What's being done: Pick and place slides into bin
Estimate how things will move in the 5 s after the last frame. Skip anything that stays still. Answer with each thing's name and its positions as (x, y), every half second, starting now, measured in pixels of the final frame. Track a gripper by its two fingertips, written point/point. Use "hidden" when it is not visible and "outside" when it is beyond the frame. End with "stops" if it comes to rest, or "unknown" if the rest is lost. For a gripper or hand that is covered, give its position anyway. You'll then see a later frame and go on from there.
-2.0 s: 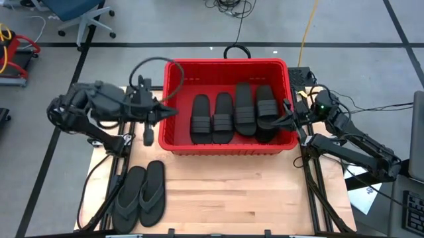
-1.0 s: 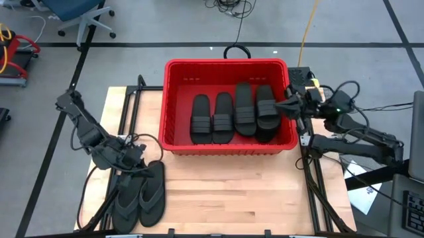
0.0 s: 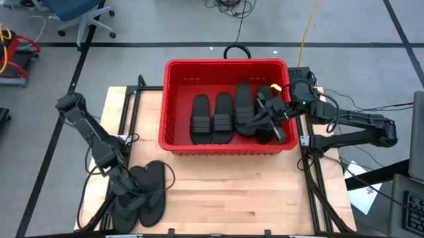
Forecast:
black flip-flop with grey strap: (152, 194) (152, 194) (152, 194) (153, 195) (154, 196) (151, 192) (150, 169) (170, 144) (196, 139) (205, 136) (206, 133)
robot's left gripper: (148, 206)/(148, 210) (140, 209)/(137, 218) (142, 200)/(136, 210) (142, 198)/(135, 207) (146, 198)/(140, 208) (140, 201)/(140, 202) (134, 182)/(134, 182) (170, 154)/(170, 154) (193, 148)/(193, 148) (205, 146)/(205, 146) (198, 140)/(198, 140)
robot's right gripper: (247, 125)/(247, 125) (247, 123)/(247, 123) (247, 123)/(247, 123) (247, 123)/(247, 123) (247, 123)/(247, 123) (247, 124)/(247, 124) (241, 124)/(239, 119) (229, 125)/(227, 110) (221, 130)/(220, 116) (215, 133)/(214, 119) (215, 134)/(214, 120)

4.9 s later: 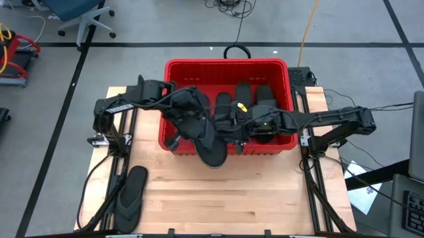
black flip-flop with grey strap: (205, 133) (209, 132) (210, 132) (214, 128) (218, 122) (219, 118) (218, 115) (218, 113) (221, 112) stops
robot's left gripper: (198, 142)/(198, 142) (205, 140)/(205, 140) (204, 140)/(204, 140) (205, 128)/(204, 130) (194, 118)/(192, 128) (183, 137)/(181, 144) (160, 151)/(160, 151) (176, 156)/(176, 156) (172, 158)/(172, 158) stops
robot's right gripper: (215, 134)/(214, 121) (213, 132)/(213, 118) (213, 130)/(213, 127) (215, 120)/(215, 120) (218, 116)/(218, 116) (217, 107)/(217, 107) (215, 106)/(215, 106) (217, 108)/(217, 108) (221, 98)/(221, 98) (223, 107)/(223, 107) (224, 117)/(224, 116)

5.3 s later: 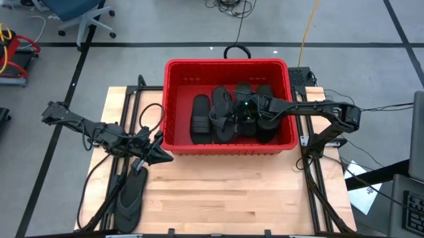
black flip-flop with grey strap: (130, 200) (130, 200) (130, 200) (130, 200) (130, 200) (130, 200) (130, 200) (130, 200) (130, 200) (138, 201) (153, 210)
robot's left gripper: (172, 160)/(172, 160) (172, 161)/(172, 161) (172, 162)/(172, 162) (171, 164)/(171, 164) (171, 164)/(171, 164) (150, 182)/(150, 182) (133, 201)/(133, 202) (132, 197)/(136, 203) (134, 199)/(139, 206) (138, 204)/(138, 207) (144, 221)/(144, 221)
robot's right gripper: (223, 119)/(223, 116) (222, 118)/(223, 115) (222, 124)/(224, 118) (224, 128)/(226, 120) (227, 116)/(228, 112) (246, 136)/(246, 136) (249, 140)/(249, 140) (248, 137)/(248, 137) stops

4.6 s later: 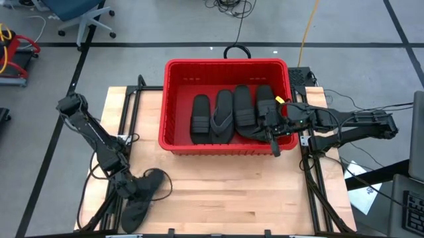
black flip-flop with grey strap: (141, 201) (156, 212) (172, 147) (185, 132) (197, 118) (200, 117) stops
robot's left gripper: (139, 209)/(139, 209) (144, 221)/(144, 221) (164, 158)/(164, 158) (195, 109)/(195, 109) (204, 117)/(204, 117) (205, 120)/(205, 120) (205, 122)/(208, 125) (205, 111)/(206, 119) (198, 119)/(198, 120) (177, 125)/(177, 125) (171, 131)/(171, 131)
robot's right gripper: (247, 136)/(247, 136) (247, 136)/(247, 136) (247, 136)/(247, 136) (248, 137)/(248, 137) (248, 137)/(248, 137) (248, 137)/(248, 137) (248, 137)/(248, 137) (249, 137)/(249, 137) (257, 138)/(257, 138) (267, 136)/(267, 136) (271, 137)/(271, 137)

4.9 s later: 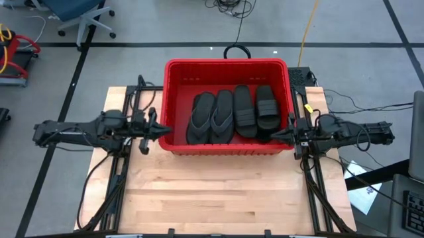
robot's left gripper: (173, 131)/(173, 131) (163, 127)/(163, 127) (163, 132)/(163, 132) stops

